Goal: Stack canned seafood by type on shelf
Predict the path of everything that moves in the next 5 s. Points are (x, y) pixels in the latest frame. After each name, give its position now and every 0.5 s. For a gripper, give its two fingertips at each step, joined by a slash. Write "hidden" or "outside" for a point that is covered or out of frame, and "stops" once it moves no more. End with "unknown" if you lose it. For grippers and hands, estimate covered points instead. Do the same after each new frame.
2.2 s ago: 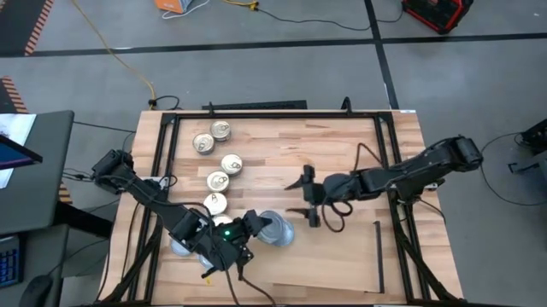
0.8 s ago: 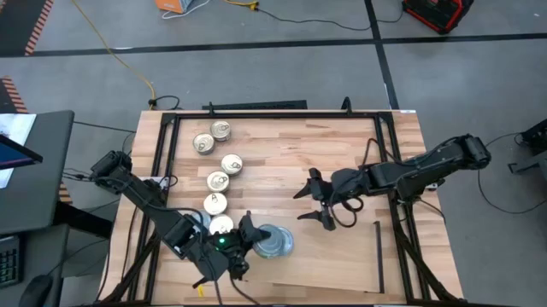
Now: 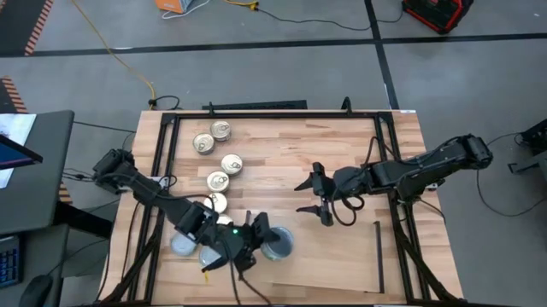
gold-lidded can with blue label: (232, 165) (232, 165) (232, 165) (232, 165) (232, 165) (232, 165) (232, 165) (232, 165) (237, 165) (262, 165) (270, 165)
robot's left gripper: (279, 239)/(274, 244) (280, 241)/(273, 246) (281, 246)/(271, 252) (280, 247)/(269, 255) (281, 248)/(271, 258) (248, 206)/(242, 223) (220, 156)/(225, 170) (211, 143)/(219, 154) (225, 153)/(231, 163) (256, 153)/(258, 164) (259, 161)/(263, 172)
robot's right gripper: (297, 209)/(295, 190) (297, 209)/(295, 190) (297, 209)/(295, 190) (297, 209)/(295, 190) (297, 209)/(295, 190) (297, 209)/(295, 190) (289, 192)/(291, 174) (287, 187)/(290, 170) (288, 191)/(290, 173) stops

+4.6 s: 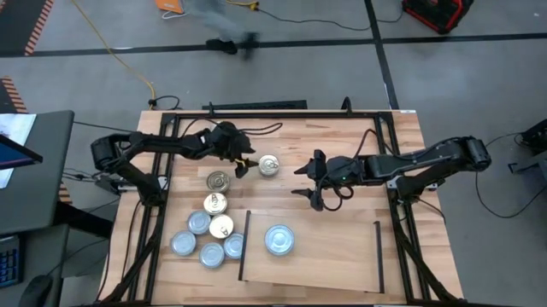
gold-lidded can with blue label: (268, 165) (271, 165) (271, 165) (273, 165) (273, 165) (273, 165) (268, 162) (266, 154) (264, 147) stops
robot's left gripper: (256, 154)/(259, 164) (261, 160)/(264, 170) (259, 164)/(261, 169) (262, 165)/(264, 168) (262, 159)/(268, 162) (262, 157)/(266, 160) (258, 157)/(258, 157) (254, 157)/(254, 157) (248, 154)/(250, 155) (250, 150)/(261, 160) (253, 149)/(267, 160)
robot's right gripper: (292, 191)/(295, 173) (291, 189)/(294, 171) (304, 180)/(307, 163) (328, 177)/(331, 160) stops

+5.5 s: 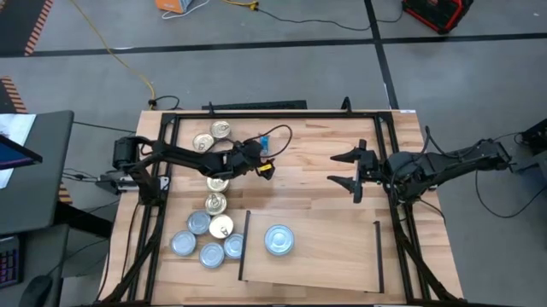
robot's left gripper: (259, 148)/(274, 159) (258, 145)/(273, 156) (253, 142)/(269, 151) (251, 143)/(268, 151) (254, 146)/(269, 155) (251, 142)/(268, 151) (253, 138)/(268, 146) (255, 135)/(270, 144) (258, 135)/(271, 143) (259, 134)/(266, 140) (268, 130)/(272, 140)
robot's right gripper: (328, 176)/(331, 158) (328, 178)/(330, 160) (328, 178)/(330, 160) (328, 181)/(330, 163) (328, 181)/(330, 163) (328, 181)/(330, 163) (328, 181)/(330, 163) (328, 181)/(330, 163) (328, 182)/(330, 163) (328, 183)/(330, 164) (329, 188)/(330, 169)

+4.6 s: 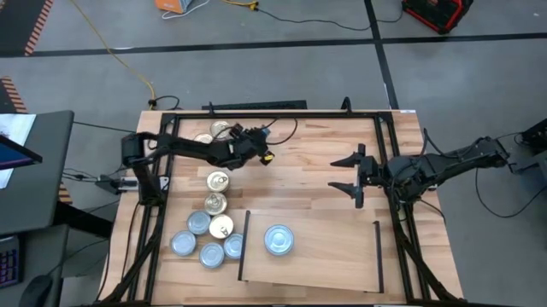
gold-lidded can with blue label: (262, 136) (273, 143) (277, 170) (280, 191) (281, 191) (281, 191) (286, 189) (302, 200) (307, 208) stops
robot's left gripper: (258, 131)/(265, 137) (272, 138)/(275, 148) (281, 184)/(278, 194) (283, 187)/(281, 198) (284, 186)/(282, 198) (284, 187)/(282, 198) (283, 180)/(281, 197) (268, 184)/(266, 205) (284, 188)/(285, 210) (299, 193)/(299, 215) (301, 199)/(300, 212)
robot's right gripper: (329, 183)/(331, 164) (327, 184)/(329, 165) (300, 194)/(305, 175) (292, 200)/(298, 182) (288, 198)/(294, 179) (287, 197)/(291, 185) (289, 194)/(293, 182) (309, 208)/(313, 195) (311, 210)/(314, 196) stops

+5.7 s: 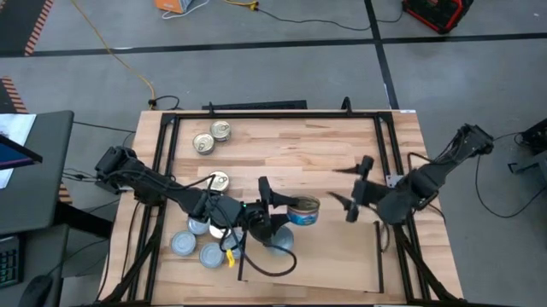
gold-lidded can with blue label: (303, 210) (308, 218) (333, 231) (337, 235) (341, 240) (345, 244) (339, 263) (336, 269) (335, 265) (335, 262) (334, 261)
robot's left gripper: (299, 203)/(299, 215) (305, 210)/(303, 224) (332, 222)/(328, 232) (333, 222)/(328, 232) (337, 234)/(331, 242) (343, 237)/(338, 244) (335, 251)/(331, 261) (335, 257)/(331, 266) (337, 254)/(334, 262) (338, 261)/(332, 270) (337, 267)/(330, 280)
robot's right gripper: (327, 190)/(334, 169) (330, 169)/(339, 151) (333, 162)/(342, 146) (335, 167)/(343, 149) (335, 167)/(343, 150) (341, 171)/(348, 152) (340, 169)/(348, 151) (337, 170)/(345, 152) (337, 186)/(342, 167) (341, 194)/(344, 174) (341, 195)/(345, 175)

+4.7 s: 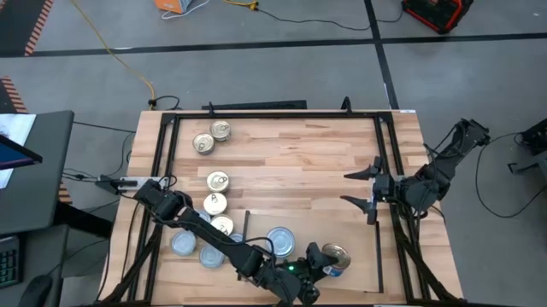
gold pull-tab can: (218, 182) (218, 182) (218, 182) (218, 182) (218, 182) (218, 182) (218, 182) (233, 176) (256, 168) stops
robot's left gripper: (338, 261)/(331, 271) (337, 267)/(331, 281) (337, 279)/(332, 299) (289, 219)/(289, 239) (233, 167)/(240, 180) (209, 160)/(215, 169) (208, 169)/(212, 179) (228, 164)/(231, 175) (251, 146)/(254, 157) (244, 155)/(247, 166) (237, 154)/(241, 164)
robot's right gripper: (341, 196)/(345, 175) (341, 195)/(345, 175) (341, 195)/(345, 175) (340, 197)/(343, 177) (337, 190)/(341, 171) (333, 178)/(340, 159) (325, 174)/(332, 156) (315, 170)/(322, 152) (312, 173)/(318, 157) (285, 168)/(292, 156) (262, 168)/(269, 156)

